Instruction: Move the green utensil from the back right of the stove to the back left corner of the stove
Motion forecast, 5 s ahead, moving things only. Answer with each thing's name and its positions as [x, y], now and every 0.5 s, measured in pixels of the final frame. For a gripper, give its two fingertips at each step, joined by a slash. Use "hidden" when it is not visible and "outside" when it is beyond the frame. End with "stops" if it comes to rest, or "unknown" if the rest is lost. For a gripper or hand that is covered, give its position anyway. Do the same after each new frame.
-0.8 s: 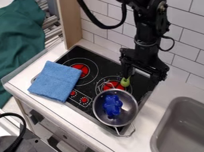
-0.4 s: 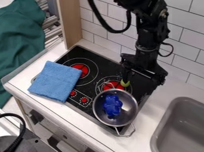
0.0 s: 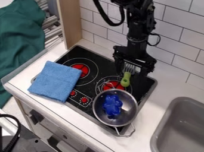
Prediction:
green-handled spatula: [127, 75] [127, 75] [128, 75] [128, 75] [128, 70] [122, 62] [91, 50] [82, 47] [82, 50] [84, 53] [84, 53]
black robot gripper: [119, 72]/[141, 80] [119, 74]/[140, 81] [121, 76]/[137, 81] [124, 77]/[133, 80] [125, 72]/[133, 75] [118, 63]/[126, 66] [88, 50]/[94, 54] [79, 49]/[85, 52] [79, 52]/[86, 55] [76, 47]/[89, 54] [79, 55]/[100, 60]

